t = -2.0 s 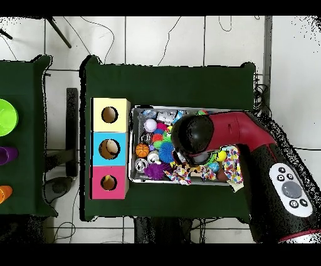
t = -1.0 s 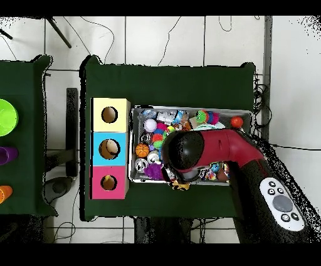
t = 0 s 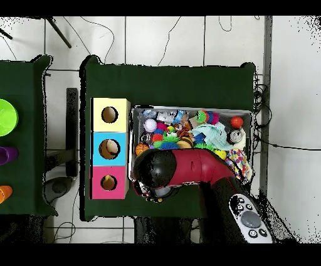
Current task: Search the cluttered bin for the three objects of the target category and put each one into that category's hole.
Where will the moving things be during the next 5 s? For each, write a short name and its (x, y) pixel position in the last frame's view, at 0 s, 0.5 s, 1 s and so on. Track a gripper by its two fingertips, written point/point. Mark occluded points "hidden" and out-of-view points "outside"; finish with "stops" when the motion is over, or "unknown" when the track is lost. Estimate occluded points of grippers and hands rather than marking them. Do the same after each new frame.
small yellow-brown toy animal: (155, 195) (151, 199) (145, 200) (140, 200) hidden hidden hidden hidden hidden hidden hidden
gripper: (151, 187)/(153, 186) (149, 190)/(151, 190) (144, 191)/(145, 190) (138, 190)/(139, 190) (131, 190)/(133, 189) (123, 193)/(125, 192) (119, 195)/(120, 194) (116, 198)/(117, 198) (114, 201)/(116, 201) (108, 199)/(110, 198) (101, 196)/(103, 196)

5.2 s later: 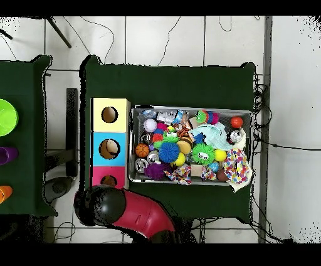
small yellow-brown toy animal: hidden hidden hidden (104, 177) (103, 179) (106, 178) (108, 177) (108, 180) (107, 185) stops
gripper: (100, 196)/(101, 196) (97, 192)/(98, 192) (101, 171)/(103, 171) (102, 171)/(104, 171) (103, 173)/(104, 173) (107, 173)/(108, 173) (109, 169)/(110, 169) (108, 175)/(110, 175) (107, 181)/(108, 181) stops

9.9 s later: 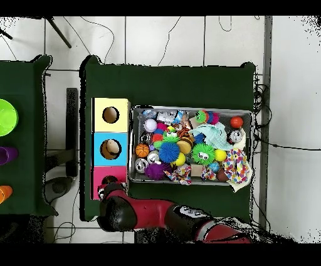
gripper: (109, 179)/(110, 179) (109, 179)/(110, 179) (109, 180)/(110, 180) (107, 180)/(112, 179) (108, 180)/(113, 178) (110, 180)/(115, 178) (111, 179)/(116, 178) (114, 179)/(116, 178) (116, 179)/(116, 179) (116, 182)/(116, 182) (116, 183)/(116, 182)

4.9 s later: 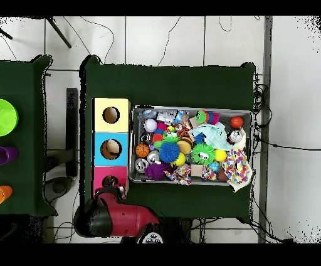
gripper: (116, 183)/(116, 183) (116, 182)/(116, 182) (110, 183)/(118, 181) (110, 183)/(118, 181) (110, 185)/(116, 184) (113, 187)/(113, 187) (113, 187)/(113, 187) (110, 188)/(121, 186) (110, 190)/(121, 188) (110, 192)/(120, 190) (105, 202)/(116, 200)

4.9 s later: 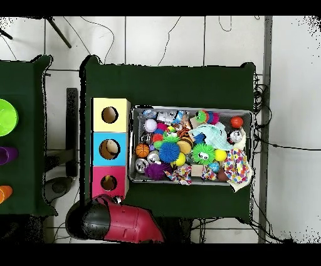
gripper: (107, 199)/(118, 197) (104, 204)/(115, 202) (109, 196)/(120, 194) (122, 180)/(133, 178) (131, 172)/(142, 171) (139, 166)/(150, 165) (147, 160)/(158, 159) (146, 156)/(156, 155) (148, 152)/(158, 151) (152, 148)/(163, 147) (153, 147)/(163, 145)

